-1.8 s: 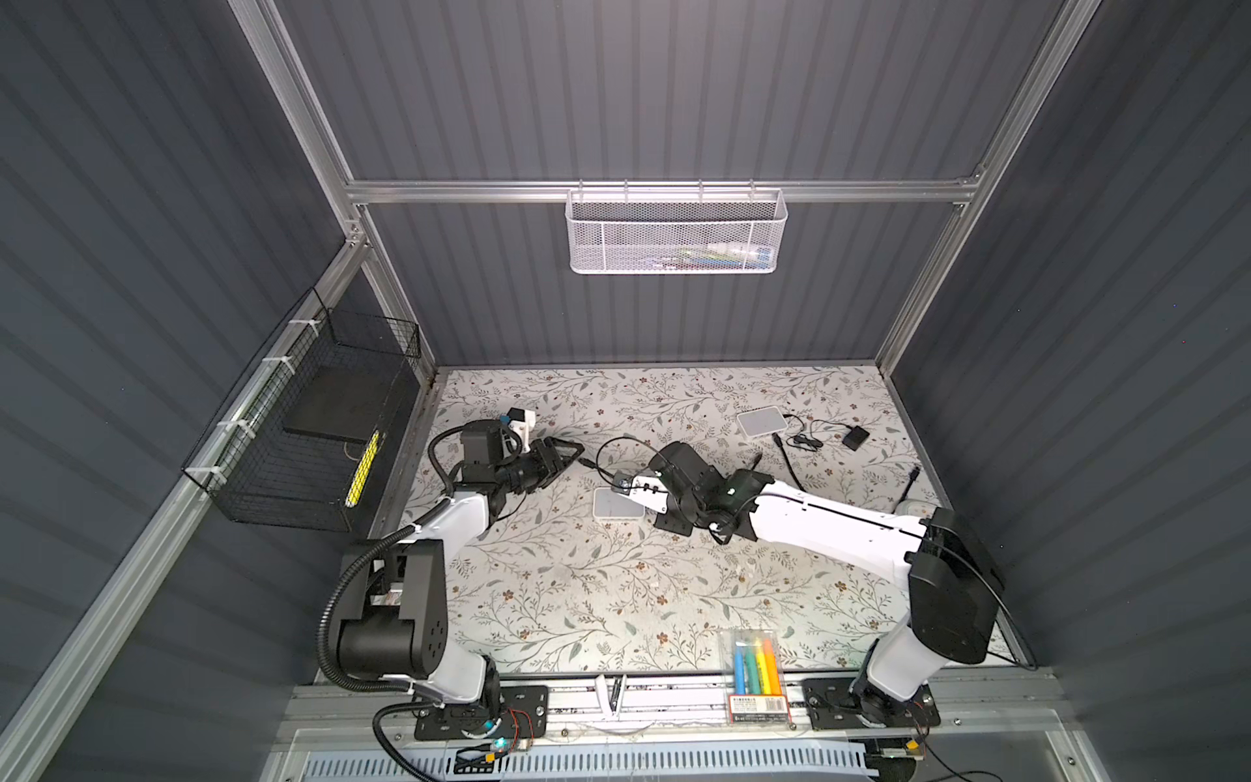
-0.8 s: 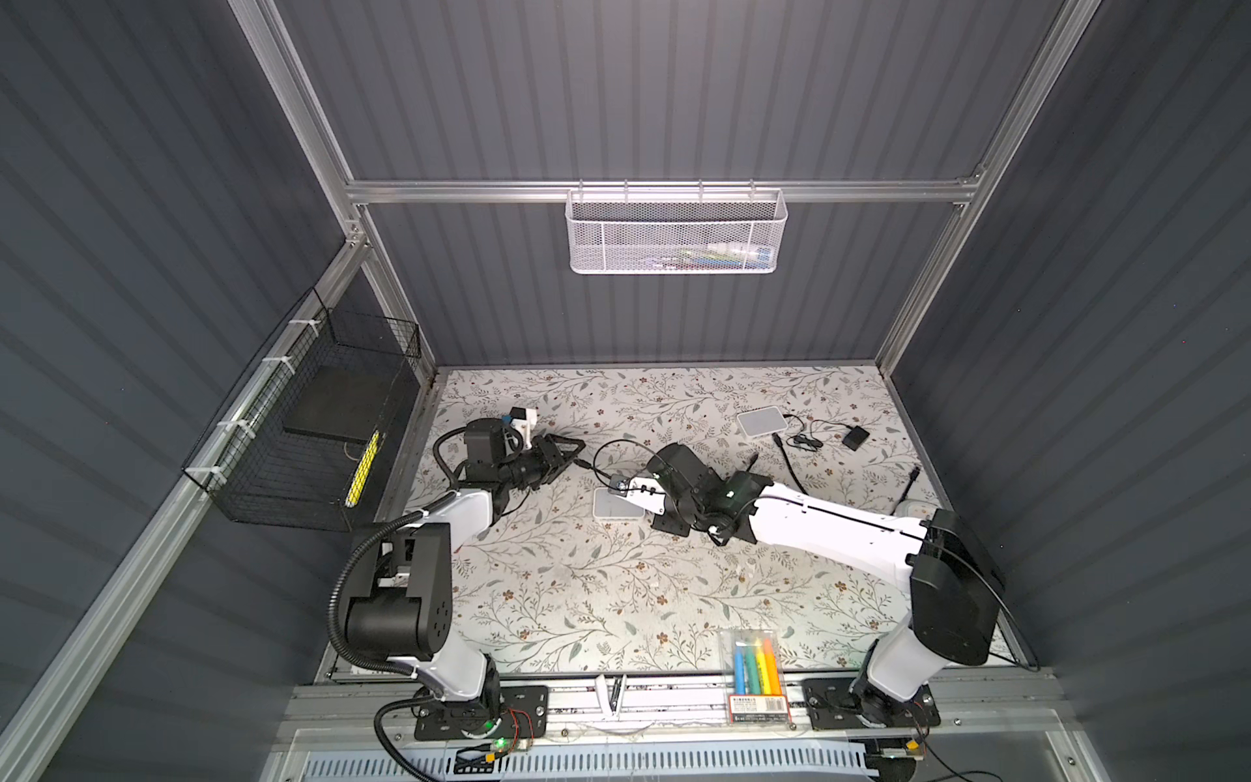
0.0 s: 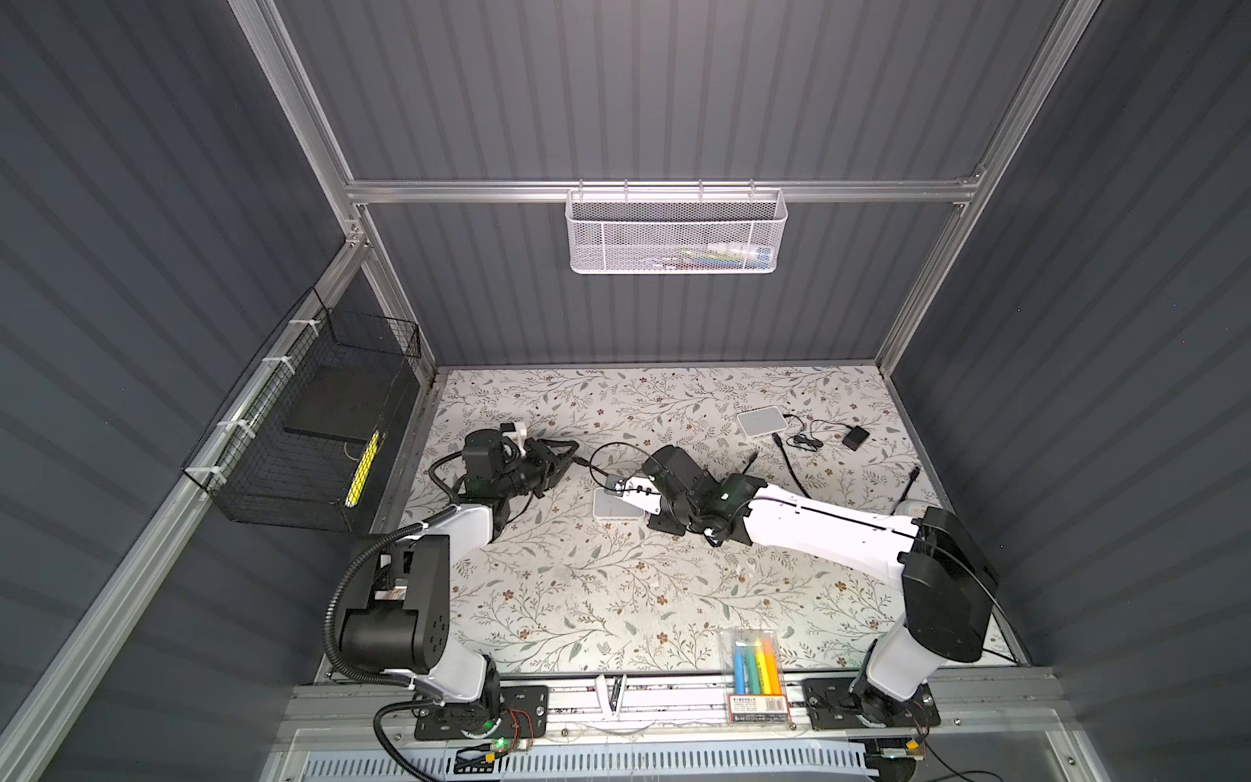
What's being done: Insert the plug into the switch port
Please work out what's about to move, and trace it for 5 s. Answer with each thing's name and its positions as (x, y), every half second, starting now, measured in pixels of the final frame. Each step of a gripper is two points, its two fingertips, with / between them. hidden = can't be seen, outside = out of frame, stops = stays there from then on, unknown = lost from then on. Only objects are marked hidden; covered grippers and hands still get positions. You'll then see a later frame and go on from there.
black ethernet cable: (753, 516) (753, 516) (753, 516) (747, 509) (743, 504) (743, 504) (743, 504) (745, 502) (760, 499) (791, 499) (805, 504)
robot's left gripper: (575, 452)/(577, 443) (575, 444)/(576, 441) (575, 444)/(575, 442) (569, 433)/(570, 432) (567, 436)/(568, 435) (569, 438)/(570, 437) (570, 435)/(571, 434) (570, 437)/(573, 432) (527, 442)/(542, 428) (561, 467)/(581, 459) (594, 487)/(623, 491)
robot's right gripper: (651, 495)/(651, 494) (651, 495)/(651, 494) (649, 503)/(652, 489) (617, 470)/(624, 452) (579, 475)/(585, 457) (571, 471)/(577, 455) (573, 468)/(578, 453) (577, 458)/(578, 453) (586, 464)/(588, 459) (623, 425)/(624, 420) (668, 392)/(670, 387)

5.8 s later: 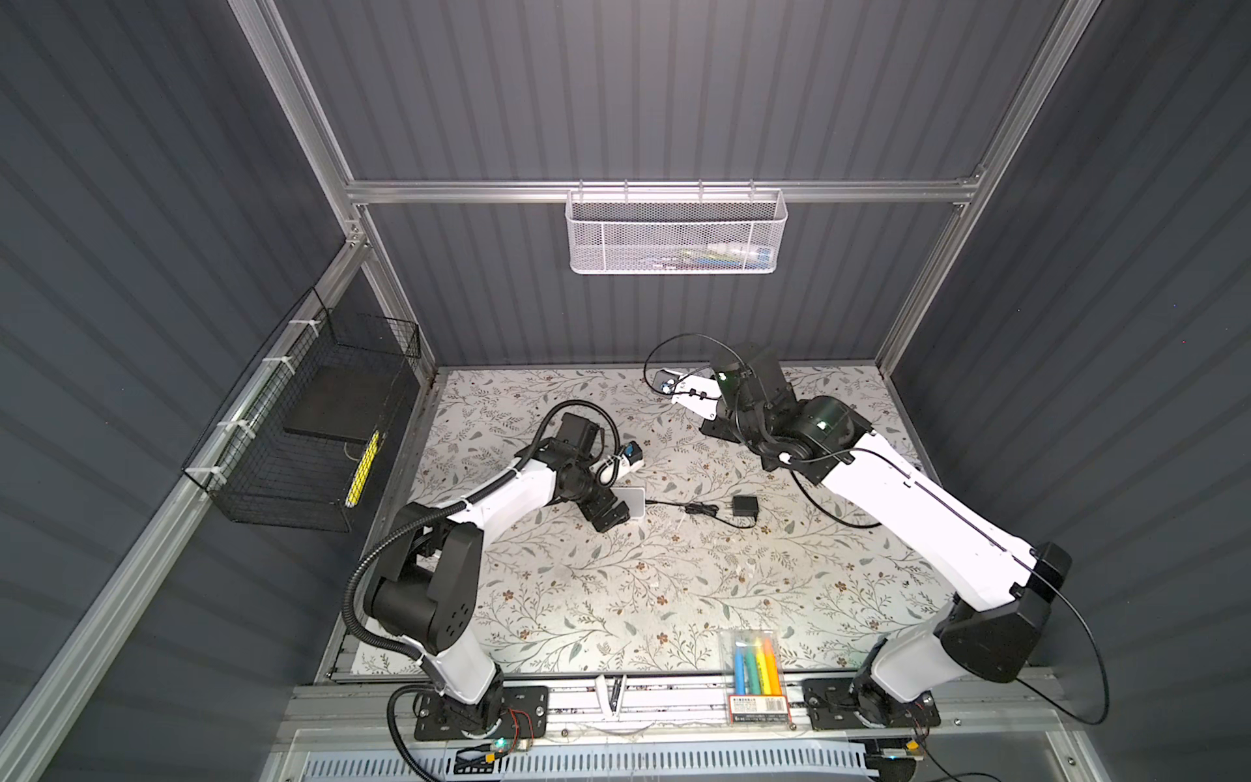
black ethernet cable: (829, 514) (829, 514) (829, 514) (828, 514) (826, 511) (819, 508) (809, 508) (799, 511) (790, 530) (775, 545) (767, 544)
black power adapter: (745, 506) (745, 506) (745, 506) (744, 506) (738, 503) (724, 498) (719, 497) (719, 497) hidden hidden hidden
robot's left gripper: (603, 478)/(627, 514) (604, 484)/(619, 526) (609, 481)/(620, 523) (611, 484)/(620, 518) (600, 485)/(617, 509) (591, 482)/(618, 497) (559, 433)/(602, 443) (477, 408)/(530, 401) (519, 440)/(548, 437) (554, 471)/(567, 468) (572, 479)/(581, 477)
robot's right gripper: (710, 387)/(712, 382) (708, 399)/(710, 395) (717, 416)/(719, 412) (714, 420)/(717, 416) (712, 426)/(714, 421) (706, 437)/(708, 433) (712, 446)/(714, 442) (702, 449)/(704, 445) (695, 470)/(697, 466) (663, 517)/(664, 514) (637, 512)/(639, 508)

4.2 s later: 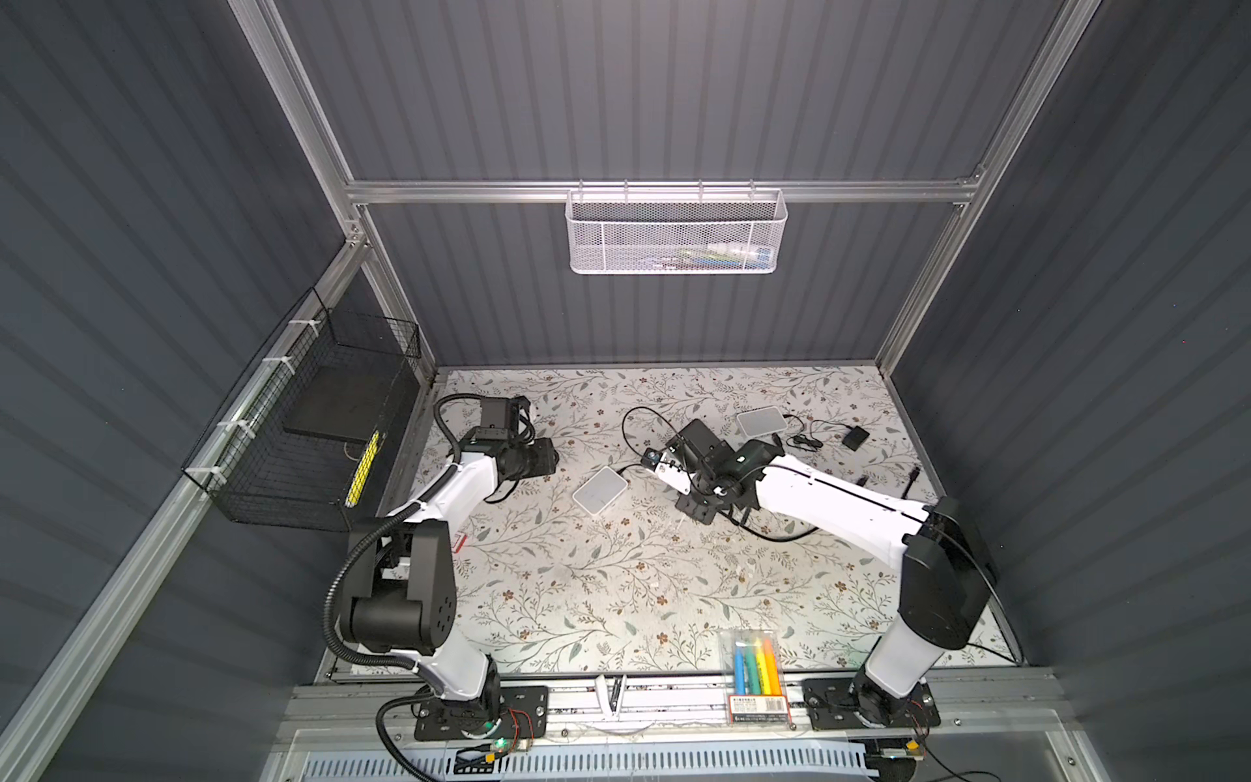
robot's left gripper: (537, 456)/(557, 453) (562, 473)/(572, 471) (575, 477)/(583, 475) (578, 478)/(586, 476) (580, 478)/(587, 476) (580, 478)/(587, 476) (580, 480)/(587, 478) (583, 480)/(589, 478) (586, 479)/(592, 477) stops
robot's right gripper: (689, 495)/(691, 491) (649, 519)/(651, 515) (636, 513)/(638, 509) (635, 516)/(637, 513) (632, 519)/(636, 514) (631, 524)/(634, 519) (638, 520)/(640, 517) (645, 508)/(648, 505) stops

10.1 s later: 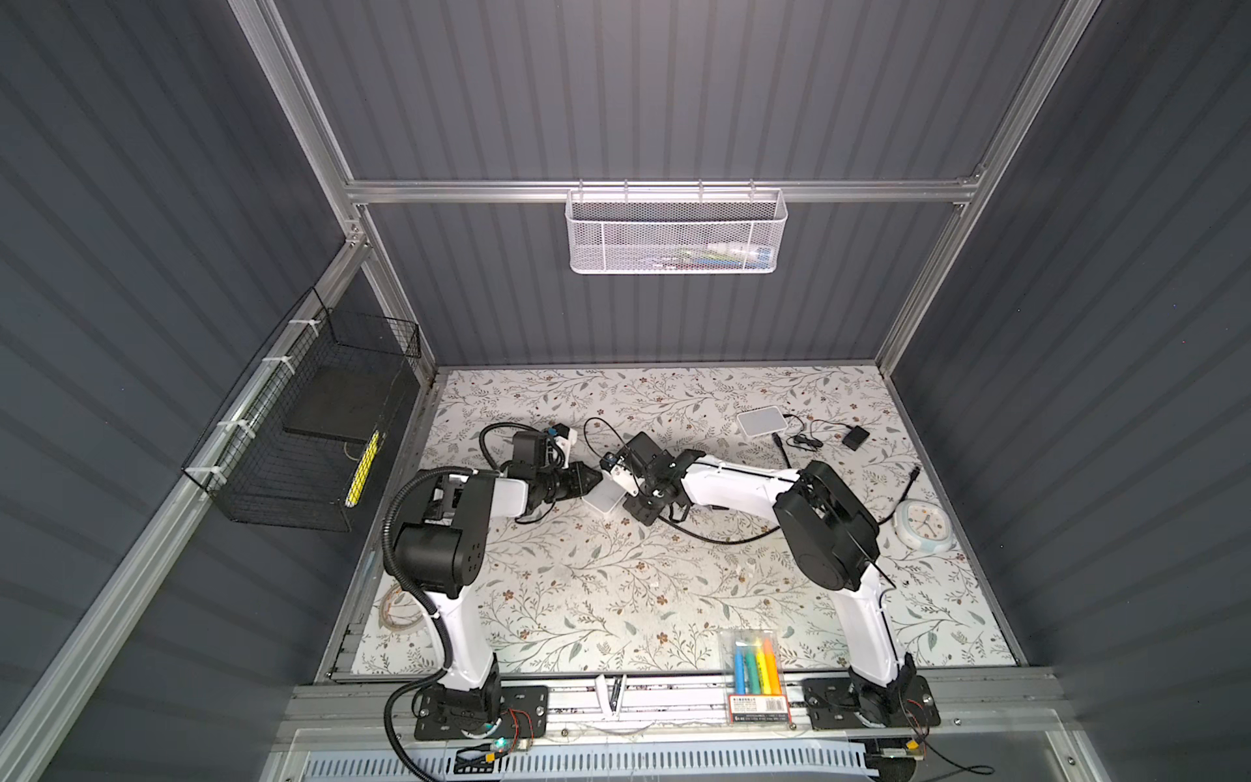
robot's right gripper: (635, 506)/(637, 503) (635, 510)/(639, 504) (658, 530)/(665, 519) (648, 519)/(654, 511) (647, 516)/(648, 515) (648, 515)/(649, 514) (648, 515)/(649, 514) (646, 515)/(647, 514) (642, 515)/(646, 510) (632, 510)/(637, 503) (646, 514)/(652, 506)

